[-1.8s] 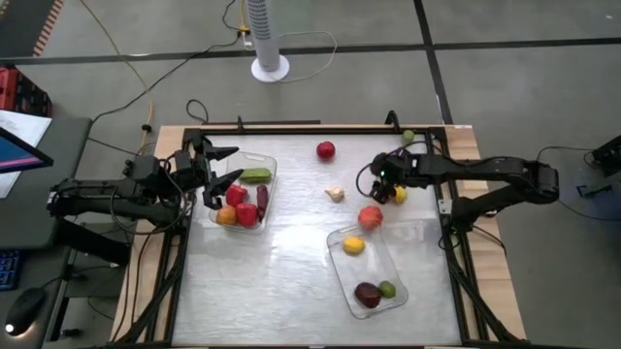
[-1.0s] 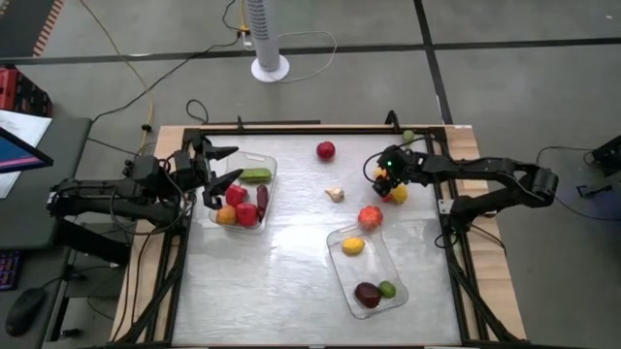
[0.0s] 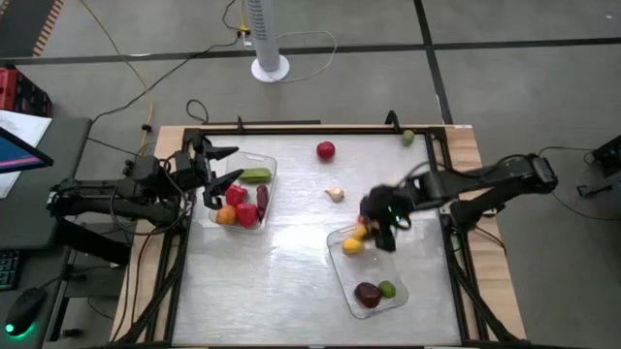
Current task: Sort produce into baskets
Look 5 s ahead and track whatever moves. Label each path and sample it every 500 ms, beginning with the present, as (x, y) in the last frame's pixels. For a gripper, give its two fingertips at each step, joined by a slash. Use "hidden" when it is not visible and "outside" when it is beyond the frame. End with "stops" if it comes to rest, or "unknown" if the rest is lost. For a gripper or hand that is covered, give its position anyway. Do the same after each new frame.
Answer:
orange mango: (361, 232) (368, 247) (375, 263) (376, 266) stops
yellow lemon: hidden hidden hidden hidden hidden hidden (379, 216) (374, 229) (368, 242) (365, 246) (364, 246)
robot's right gripper: (363, 237)/(363, 224) (365, 243)/(367, 225) (384, 203)/(391, 187) (393, 194)/(405, 183) (396, 201)/(409, 191) (396, 201)/(405, 194) (371, 214)/(376, 202) (373, 242)/(376, 224) (373, 215)/(381, 197) (386, 209)/(395, 195) (378, 207)/(386, 194)

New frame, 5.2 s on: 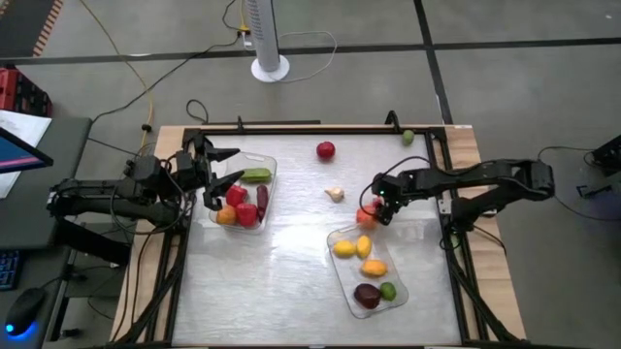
small red strawberry: (377, 202) (369, 201) (367, 196) (366, 195) (366, 195) (366, 195) (367, 195) hidden hidden (366, 195) (366, 195)
robot's right gripper: (378, 209)/(386, 196) (370, 204)/(378, 192) (370, 198)/(373, 193) (366, 192)/(366, 191) (367, 198)/(373, 188) (366, 202)/(373, 191) (369, 204)/(374, 197) (364, 198)/(364, 197) (349, 187)/(352, 181) (339, 195)/(345, 183) (330, 202)/(335, 189)

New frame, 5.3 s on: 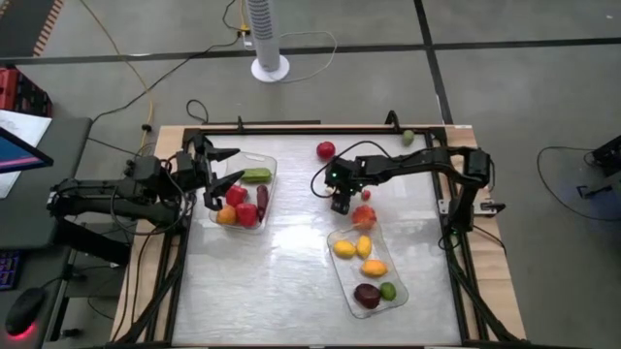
white garlic bulb: hidden hidden hidden (254, 183) (251, 194) stops
red tomato: (326, 150) (326, 150) (326, 150) (326, 150) (326, 150) hidden hidden hidden hidden hidden (332, 199)
robot's right gripper: (334, 199)/(338, 188) (314, 191)/(317, 181) (280, 189)/(281, 177) (253, 192)/(253, 179) (275, 170)/(279, 154) (305, 156)/(313, 142) (315, 147)/(326, 134) (318, 152)/(329, 140) (326, 156)/(335, 146) (326, 167)/(335, 155) (327, 207)/(331, 192)

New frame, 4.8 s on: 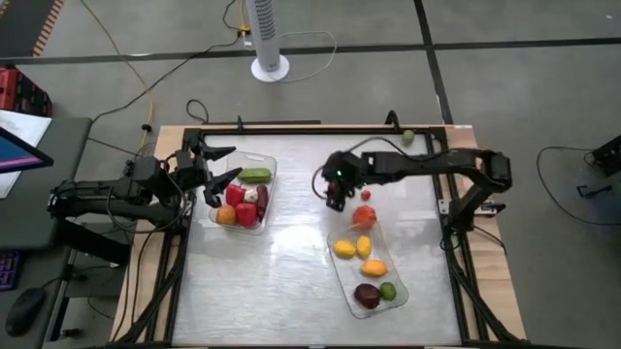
orange-red pomegranate: (364, 216) (364, 216) (364, 216) (364, 216) (364, 216) (364, 216) (369, 207) (376, 196) (387, 188) (394, 183) (394, 183)
red tomato: (335, 187) (329, 217) (314, 234) (362, 250) (354, 267) stops
robot's right gripper: (325, 191)/(330, 177) (319, 224)/(320, 207) (306, 245)/(301, 227) (355, 257)/(355, 239) (361, 251)/(365, 227) (368, 214)/(379, 197) (359, 217)/(369, 200) (367, 200)/(376, 182) (364, 186)/(374, 168) (352, 154)/(364, 142) (353, 157)/(365, 146)

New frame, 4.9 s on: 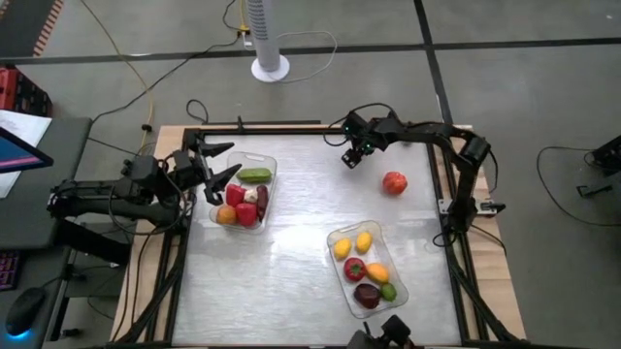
small red strawberry: hidden hidden hidden (278, 180) (261, 188) (262, 197) stops
robot's right gripper: (352, 156)/(364, 145) (357, 155)/(367, 146) (349, 159)/(352, 155) (285, 185)/(287, 177) (255, 192)/(256, 182) (281, 188)/(283, 170) (341, 188)/(348, 171) (379, 192)/(391, 174) (389, 190)/(401, 172) (392, 188)/(401, 174) (370, 209)/(378, 192)

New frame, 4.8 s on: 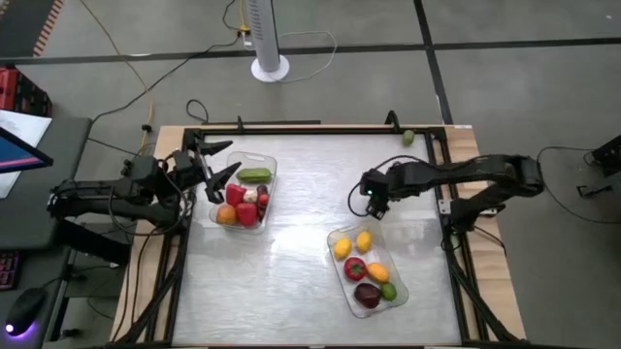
orange-red pomegranate: hidden hidden (366, 256) (363, 257) (363, 257) (363, 257) (363, 257) (346, 248) (308, 229) (271, 209) (254, 193)
robot's right gripper: (376, 198)/(386, 183) (368, 230)/(371, 209) (365, 248)/(369, 226) (370, 208)/(381, 188) (369, 254)/(371, 229) (365, 271)/(364, 245) (367, 267)/(365, 243) (366, 262)/(364, 244) (322, 258)/(319, 238) (274, 220)/(274, 199) (253, 195)/(256, 176)

